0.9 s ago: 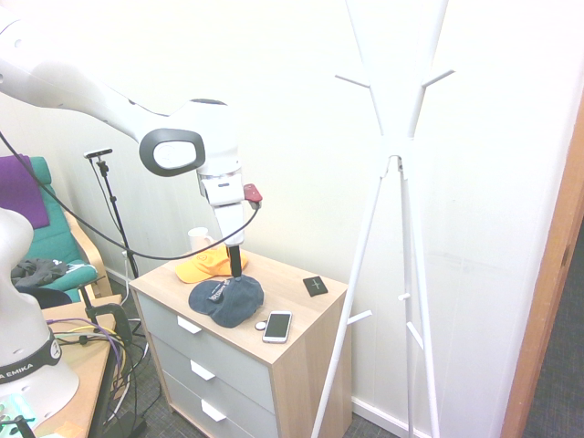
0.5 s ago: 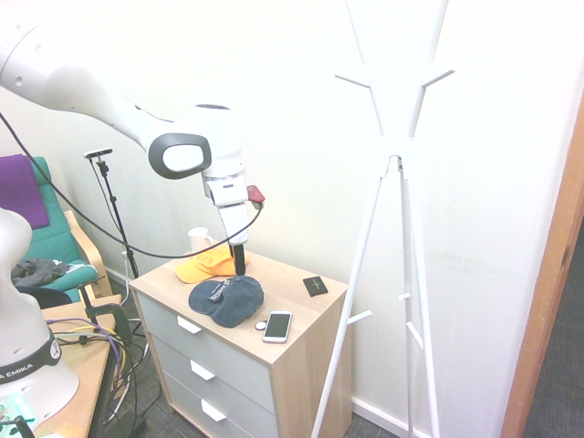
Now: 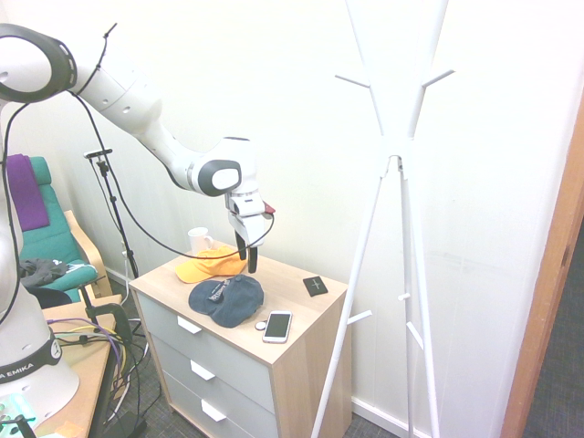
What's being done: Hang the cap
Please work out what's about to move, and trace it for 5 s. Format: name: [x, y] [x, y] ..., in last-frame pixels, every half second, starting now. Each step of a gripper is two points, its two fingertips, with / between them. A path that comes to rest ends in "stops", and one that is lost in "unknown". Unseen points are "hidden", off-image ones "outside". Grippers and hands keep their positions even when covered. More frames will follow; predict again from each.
dark blue baseball cap: [228, 300] [228, 300] [228, 300] [228, 300] [228, 300] [229, 301] [235, 297] [253, 260] [277, 196] [298, 122] [317, 82]
gripper: [252, 269]/[243, 258] [255, 288]/[244, 277] [245, 280]/[234, 271] [240, 286]/[228, 277] [241, 285]/[230, 279] [240, 285]/[234, 282] [238, 281]/[238, 280] [247, 232]/[247, 232] [269, 165]/[269, 165] [282, 71]/[282, 71] [303, 13]/[303, 13]

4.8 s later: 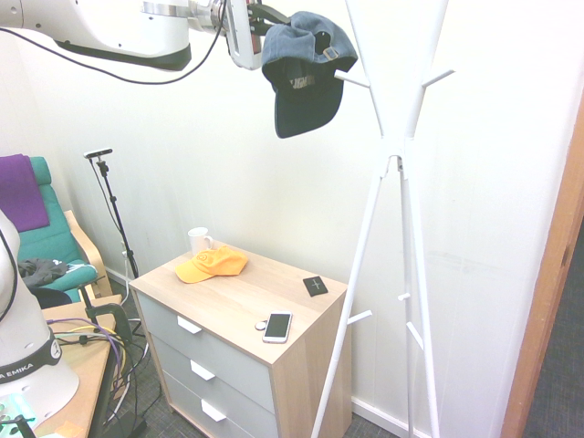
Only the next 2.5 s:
dark blue baseball cap: [308, 72] [332, 96] [347, 114] [343, 121] [343, 127] [339, 137]
gripper: [289, 21]/[289, 22] [332, 49]/[332, 49] [335, 71]/[335, 72] [333, 68]/[333, 83] [333, 59]/[332, 87] [329, 71]/[325, 105]

